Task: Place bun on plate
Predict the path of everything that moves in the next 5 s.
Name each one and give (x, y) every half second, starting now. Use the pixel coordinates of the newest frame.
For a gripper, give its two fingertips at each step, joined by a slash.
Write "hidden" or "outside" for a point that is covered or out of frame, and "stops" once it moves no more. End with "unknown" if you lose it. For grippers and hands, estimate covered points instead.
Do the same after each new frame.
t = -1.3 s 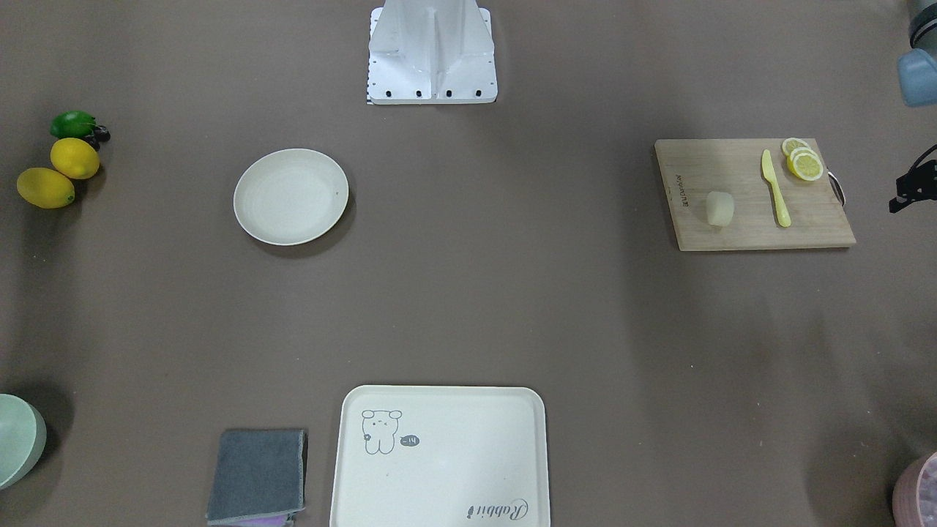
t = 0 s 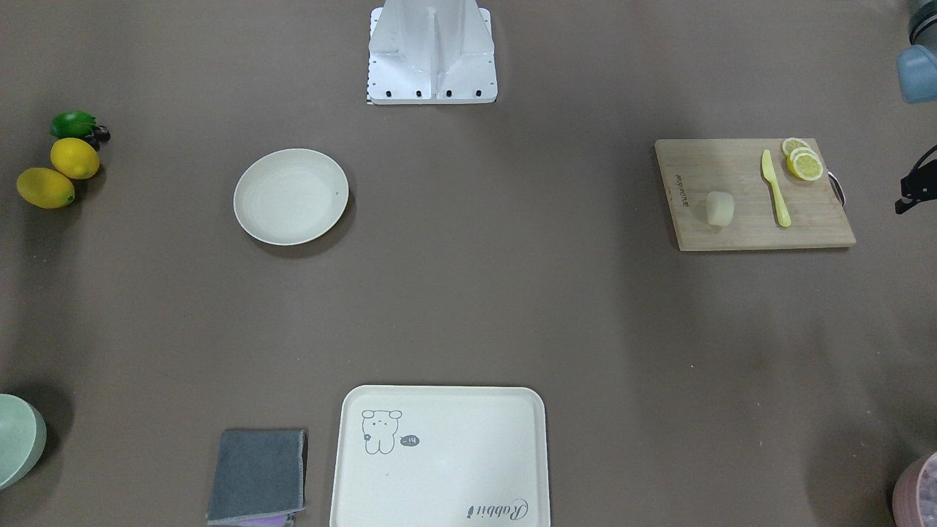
round white plate: (291, 196) (291, 196) (291, 196) (291, 196) (291, 196) (291, 196) (291, 196) (292, 196) (293, 196) (294, 196) (319, 201)
robot's left gripper: outside/(899, 210) outside/(899, 211) outside/(898, 209) outside/(897, 208) outside/(897, 208) outside/(896, 207) outside/(899, 210) outside/(908, 213) outside/(907, 211) outside/(906, 209) (934, 216)/(878, 205)
robot's right gripper: outside outside outside outside outside (71, 237)/(13, 245) (174, 225)/(122, 237) (237, 208)/(192, 221) (251, 203)/(219, 213) (254, 202)/(234, 208) (258, 205)/(256, 206)

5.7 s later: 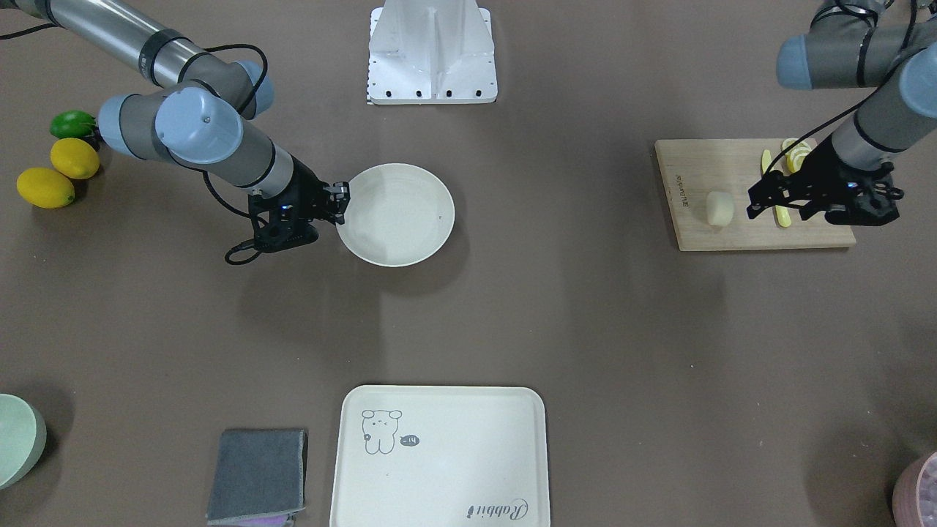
round white plate: (395, 215) (420, 215) (433, 209) stops
pale cream bun: (719, 208) (719, 208) (720, 209) (712, 209) (702, 209) (582, 205) (509, 203) (471, 203) (439, 203) stops
robot's left gripper: (802, 216)/(753, 214) (742, 212)/(696, 212) (738, 208)/(695, 208) (725, 209)/(706, 210) (707, 210)/(693, 209) (590, 206)/(574, 205) (475, 198)/(459, 197) (452, 196)/(435, 195) (457, 196)/(431, 195) (505, 207)/(455, 204) (677, 239)/(622, 230)
robot's right gripper: (341, 215)/(339, 216) (368, 218)/(366, 218) (383, 213)/(381, 213) (392, 209)/(380, 213) (386, 216)/(344, 227) (276, 233)/(229, 246) (166, 250)/(117, 264) (149, 248)/(100, 261) (152, 247)/(104, 260) (128, 254)/(78, 266) (22, 263)/outside

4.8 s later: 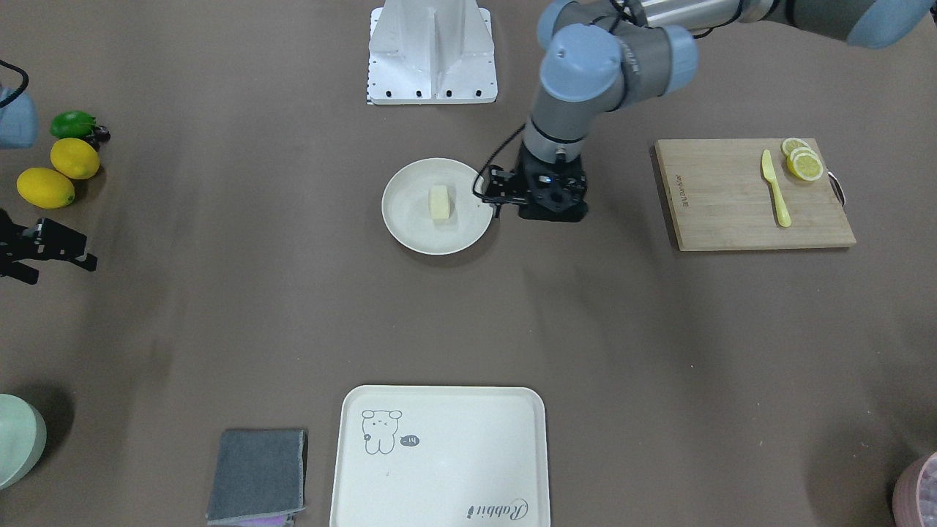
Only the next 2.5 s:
robot's left gripper: (580, 221)/(528, 216) (800, 245)/(742, 232) outside/(888, 217) outside/(903, 217) stops
robot's right gripper: (80, 261)/(25, 273) outside outside stops

